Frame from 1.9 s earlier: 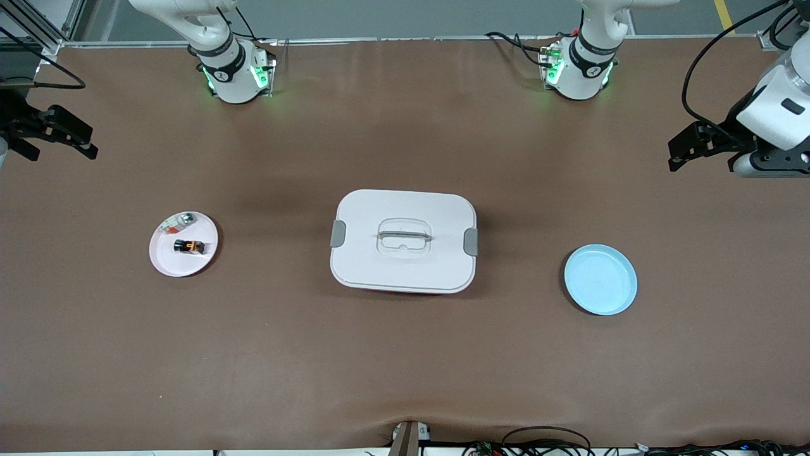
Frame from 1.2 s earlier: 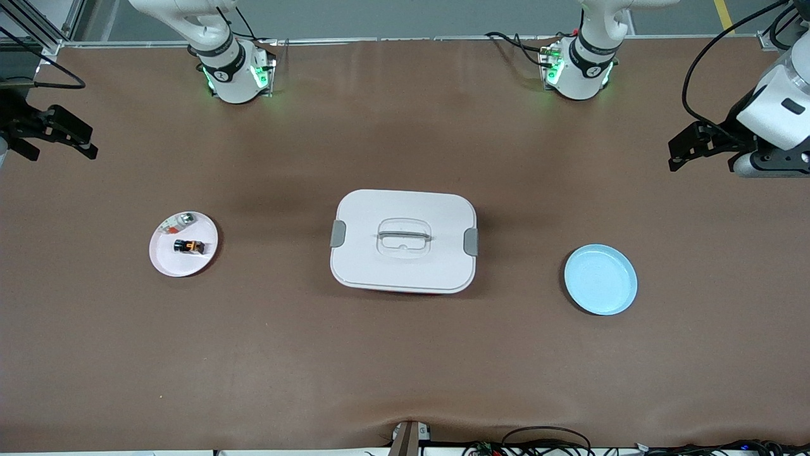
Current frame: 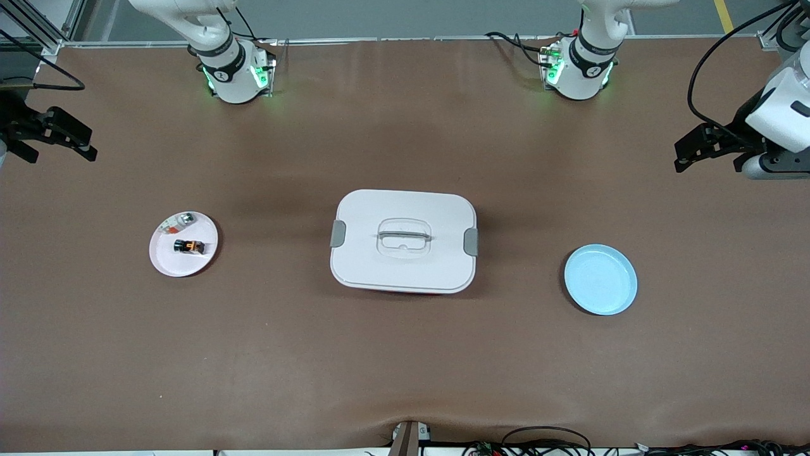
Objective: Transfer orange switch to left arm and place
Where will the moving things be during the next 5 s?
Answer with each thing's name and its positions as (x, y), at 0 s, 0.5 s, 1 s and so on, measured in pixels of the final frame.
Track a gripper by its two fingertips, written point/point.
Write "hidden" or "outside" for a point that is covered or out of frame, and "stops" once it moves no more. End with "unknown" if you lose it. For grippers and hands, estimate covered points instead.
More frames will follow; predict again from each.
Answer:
robot's right gripper: (39, 159)/(94, 157) (62, 183)/(113, 182) (104, 215)/(149, 213) (124, 240)/(163, 240) (144, 240)/(179, 243) (158, 238)/(191, 241) (160, 238)/(193, 241) (167, 242)/(201, 246) (171, 245)/(204, 248) stops

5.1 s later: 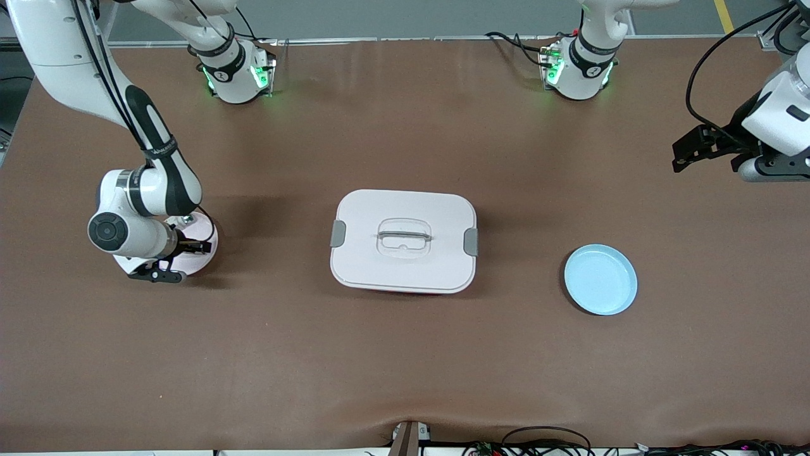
black and orange switch: (189, 247) (189, 247) (186, 236) (196, 204) (248, 175) (330, 155) (395, 150) (430, 153) (465, 157) stops
robot's left gripper: (677, 168)/(730, 167) (675, 168)/(728, 168) (674, 168)/(728, 168) (673, 168)/(727, 168) (673, 168)/(726, 168) (672, 169)/(725, 169) (667, 168)/(720, 169) (615, 153)/(665, 161) (562, 143)/(605, 156) (525, 126)/(561, 143) (487, 127)/(520, 146)
robot's right gripper: (176, 245)/(204, 248) (179, 245)/(203, 247) (168, 230)/(195, 233) (164, 198)/(196, 201) (220, 167)/(250, 173) (316, 135)/(342, 152) (398, 130)/(416, 156) (444, 138)/(457, 168) (468, 137)/(479, 168) stops

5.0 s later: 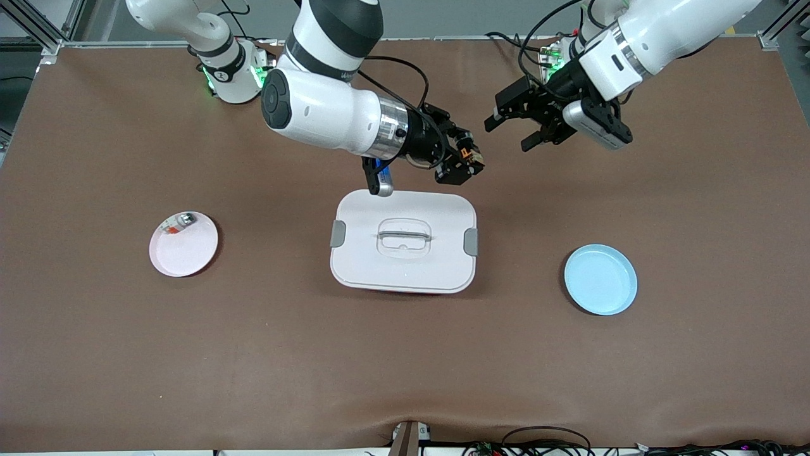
black and orange switch: (470, 157) (470, 157) (470, 157) (470, 157) (471, 157) (488, 171) (514, 191) (548, 213) (580, 233) (602, 248) (611, 265)
robot's left gripper: (487, 127)/(520, 146) (468, 136)/(497, 153) (451, 144)/(478, 158) (454, 151)/(468, 159) (455, 152)/(469, 159) (464, 160)/(478, 168) (500, 183)/(516, 190) (534, 204)/(551, 212) (571, 226)/(586, 236) (598, 238)/(610, 251) (609, 258)/(615, 272)
robot's right gripper: (469, 137)/(480, 168) (469, 137)/(481, 168) (469, 137)/(481, 168) (469, 137)/(481, 168) (469, 137)/(481, 168) (465, 133)/(480, 174) (455, 140)/(472, 179) (398, 129)/(427, 158) (321, 132)/(361, 146) (246, 149)/(290, 152) (165, 174)/(208, 171)

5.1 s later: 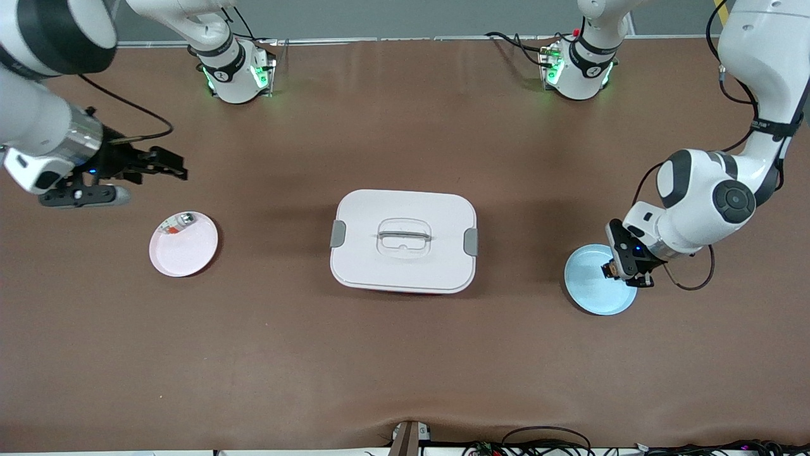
robot's left gripper: (612, 263)/(617, 278) (614, 277)/(615, 291) (605, 279)/(605, 293) (602, 279)/(602, 292) (600, 275)/(600, 289) (602, 271)/(602, 293) (610, 270)/(617, 303) (626, 269)/(649, 302) (630, 261)/(669, 289) (636, 248)/(684, 259) (650, 237)/(702, 240)
robot's right gripper: (144, 179)/(186, 175) (94, 181)/(139, 177) (68, 163)/(118, 159) (56, 162)/(108, 157) (51, 168)/(103, 164) (47, 168)/(100, 165) (47, 169)/(99, 166) (47, 168)/(99, 167) stops

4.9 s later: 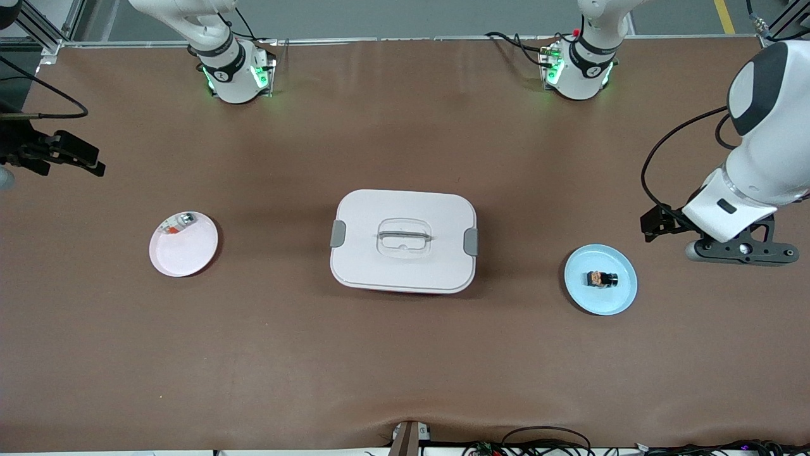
robot's left gripper: (648, 238)/(700, 242) (661, 223)/(716, 224) (665, 180)/(720, 180) (682, 152)/(736, 150) (681, 151)/(736, 150) (683, 155)/(738, 153) (693, 159)/(747, 157) stops
robot's right gripper: (51, 170)/(102, 171) (56, 173)/(106, 173) (49, 173)/(100, 172) (54, 168)/(104, 169) (54, 157)/(103, 157) stops

